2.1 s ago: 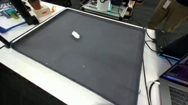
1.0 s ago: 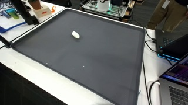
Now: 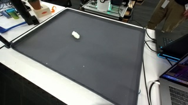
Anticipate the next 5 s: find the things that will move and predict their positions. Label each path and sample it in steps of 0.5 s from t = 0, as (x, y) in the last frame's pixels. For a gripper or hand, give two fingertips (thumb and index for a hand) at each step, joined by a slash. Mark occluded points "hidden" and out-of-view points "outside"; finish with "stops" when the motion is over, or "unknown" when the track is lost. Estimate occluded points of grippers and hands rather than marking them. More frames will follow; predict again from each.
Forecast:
human hand: outside outside (185, 10)/(186, 14) outside outside (184, 11)/(185, 14) (182, 11)/(184, 15) (182, 12)/(184, 16) (182, 13)/(184, 16) (182, 13)/(184, 16) (184, 13)/(185, 15)
gripper: outside/(82, 4) (70, 10)/(81, 12) (74, 15)/(86, 17) (73, 14)/(85, 16) (75, 16)/(87, 18) (75, 17)/(86, 20) (75, 17)/(86, 20) (73, 19)/(84, 22) (67, 20)/(79, 23) (69, 14)/(81, 16) (69, 14)/(81, 17)

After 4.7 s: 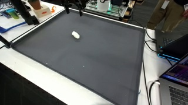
human hand: (182, 13)/(184, 16) (185, 12)/(186, 15) (186, 12)/(187, 14) (185, 12)/(186, 15) (184, 12)/(185, 15) outside outside outside outside outside outside
gripper: (69, 14)/(81, 16) (69, 13)/(81, 16) (66, 17)/(76, 22) (64, 19)/(74, 24) (62, 23)/(72, 29) (63, 29)/(72, 35) (64, 28)/(74, 34) (67, 28)/(76, 34) (67, 32)/(76, 38) (69, 31)/(78, 36) (70, 32)/(79, 38)

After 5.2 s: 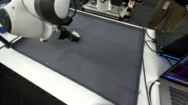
human hand: outside outside (186, 10)/(187, 13) outside (180, 9)/(177, 14) (183, 11)/(181, 15) outside (184, 11)/(181, 15) (184, 10)/(184, 14) (184, 6)/(186, 10) outside
gripper: (70, 33)/(79, 39) (67, 33)/(76, 39) (59, 27)/(67, 32) (59, 23)/(68, 28) (57, 29)/(66, 34) (62, 25)/(72, 28) (64, 22)/(74, 25) (67, 22)/(75, 26) (69, 20)/(78, 23) (69, 16)/(78, 20) (75, 8)/(85, 10)

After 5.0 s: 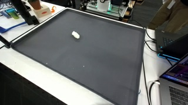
human hand: outside outside outside outside outside (114, 3)/(111, 5) (105, 1)/(103, 3) (103, 0)/(101, 2) (101, 0)/(102, 2) (99, 0)/(100, 2) (141, 7)/(141, 9)
gripper: (75, 8)/(85, 10) outside/(98, 0) outside outside outside outside outside outside outside outside outside

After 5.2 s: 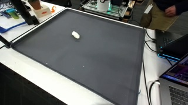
white plastic dough scraper: hidden hidden (86, 1) (81, 4) (74, 8) (73, 9) (72, 8) (73, 9) (73, 11) (74, 14) (76, 18)
gripper: outside outside outside (79, 3)/(79, 3) (73, 12)/(73, 12) (72, 12)/(72, 12) (71, 10)/(72, 11) (71, 10)/(72, 11) (73, 15)/(73, 15) (73, 16)/(73, 16) (76, 20)/(76, 20)

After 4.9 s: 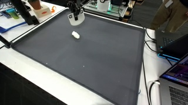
white plastic dough scraper: (76, 18) (75, 21) (74, 24) (74, 25) (73, 24) (75, 26) (74, 27) (73, 28) (72, 29) (69, 28) (67, 27)
gripper: (76, 20)/(76, 20) (75, 23)/(75, 23) (74, 26)/(74, 26) (74, 27)/(74, 27) (73, 26)/(73, 26) (74, 27)/(75, 28) (74, 30)/(74, 30) (73, 31)/(73, 31) (71, 30)/(71, 31) (63, 28)/(63, 28) (66, 29)/(67, 30)

